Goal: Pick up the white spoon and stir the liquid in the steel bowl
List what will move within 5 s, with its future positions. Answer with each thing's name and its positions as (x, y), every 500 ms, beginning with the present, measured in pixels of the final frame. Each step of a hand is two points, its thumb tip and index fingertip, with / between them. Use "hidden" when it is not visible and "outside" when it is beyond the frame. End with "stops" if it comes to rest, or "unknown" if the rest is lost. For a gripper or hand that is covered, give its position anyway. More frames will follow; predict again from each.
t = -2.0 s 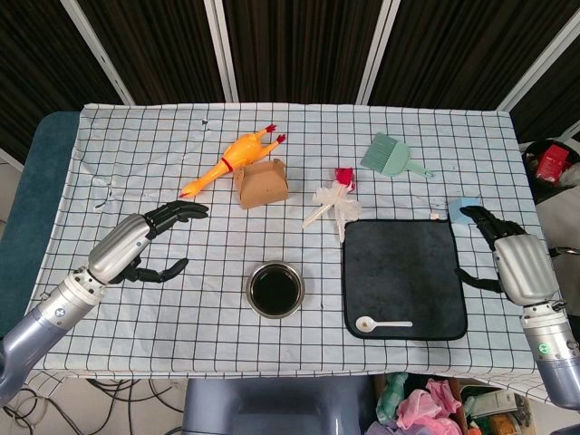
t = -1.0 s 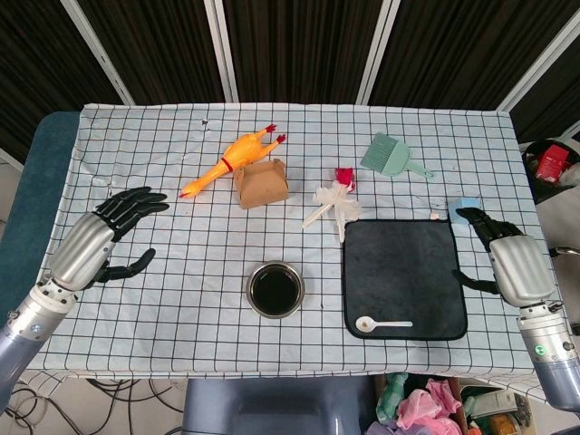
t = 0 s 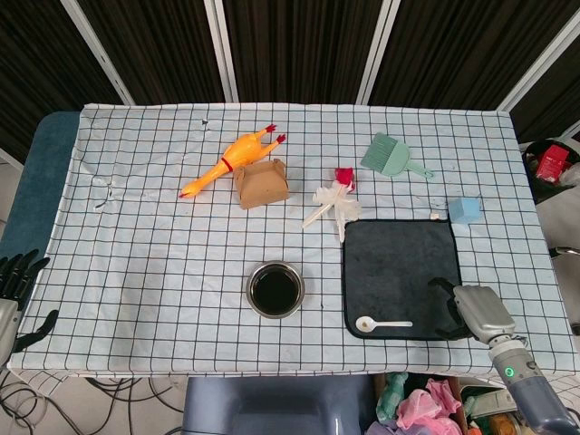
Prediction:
white plastic spoon: (382, 324) (382, 324) (382, 324) (382, 324) (382, 324) (382, 324) (382, 324) (381, 323) (379, 317) (391, 301) (388, 260)
left robot hand: (56, 312)/(49, 260) (55, 310)/(47, 258) (53, 308)/(44, 256) (52, 307)/(43, 256) (51, 307)/(42, 255) (50, 306)/(40, 254) (49, 306)/(39, 254) (49, 305)/(38, 254) (47, 305)/(35, 253) (41, 304)/(29, 252) (34, 298)/(20, 247)
right robot hand: (437, 332)/(430, 284) (416, 332)/(412, 299) (408, 331)/(407, 308) (406, 332)/(405, 311) (402, 332)/(402, 311) (401, 332)/(401, 312) (401, 331)/(402, 314) (403, 331)/(405, 317) (401, 328)/(402, 315) (411, 308)/(411, 293) (412, 260)/(402, 237)

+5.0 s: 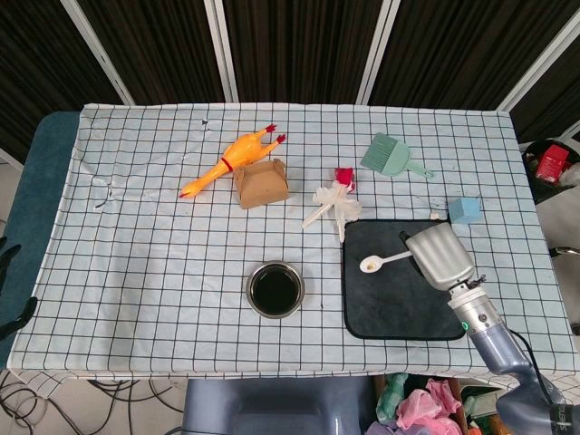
white plastic spoon: (388, 260) (353, 244) (311, 263) (302, 281) (293, 286) (284, 289) (287, 281) (293, 275) (300, 279) (299, 290) (292, 297)
left robot hand: (34, 298)/(20, 247) (19, 290)/(0, 243) stops
right robot hand: (412, 260)/(402, 237) (367, 245)/(359, 226) (321, 265)/(311, 250) (308, 282)/(299, 269) (300, 288)/(290, 275) (291, 291)/(281, 279) (293, 282)/(283, 269) (300, 277)/(291, 263) (307, 281)/(298, 268) (307, 291)/(298, 279) (300, 297)/(292, 287)

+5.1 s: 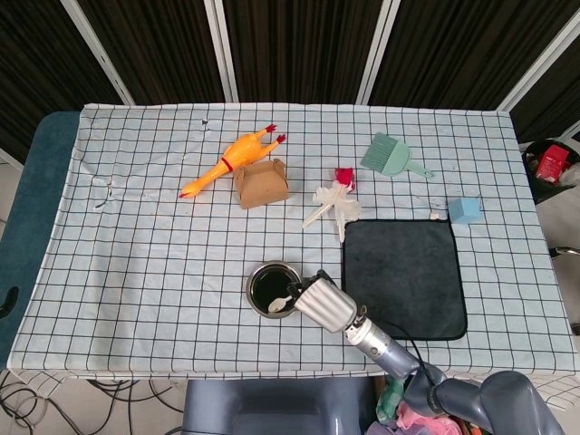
white plastic spoon: (290, 298) (281, 294) (278, 287) (282, 279) (289, 277) (294, 283) (294, 294) (283, 293) (277, 289) (279, 281) (288, 281)
right robot hand: (298, 298)/(290, 288) (289, 295)/(279, 284) (285, 288)/(275, 276) (289, 280)/(279, 268) (296, 278)/(286, 265) (302, 283)/(292, 271) (301, 294)/(292, 284) (290, 293)/(280, 283) (284, 289)/(274, 278) (286, 282)/(277, 270) (296, 281)/(286, 269)

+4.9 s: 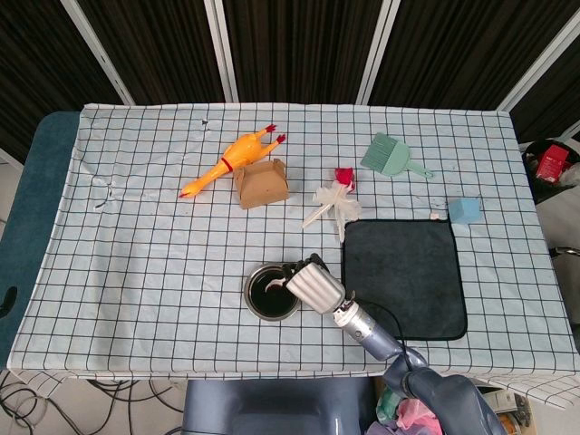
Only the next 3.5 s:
white plastic spoon: (286, 281) (296, 283) (295, 287) (288, 286) (283, 290) stops
left robot hand: (14, 287)/(0, 242) (14, 288)/(0, 242) (14, 288)/(0, 242) (14, 288)/(0, 242) (14, 288)/(0, 242) (17, 288)/(2, 242) (30, 292)/(15, 242) (40, 297)/(26, 247)
right robot hand: (294, 281)/(284, 269) (303, 282)/(295, 270) (302, 287)/(294, 275) (296, 285)/(287, 273) (290, 285)/(279, 271) (304, 275)/(287, 246) (377, 259)/(364, 214) (455, 271)/(454, 217)

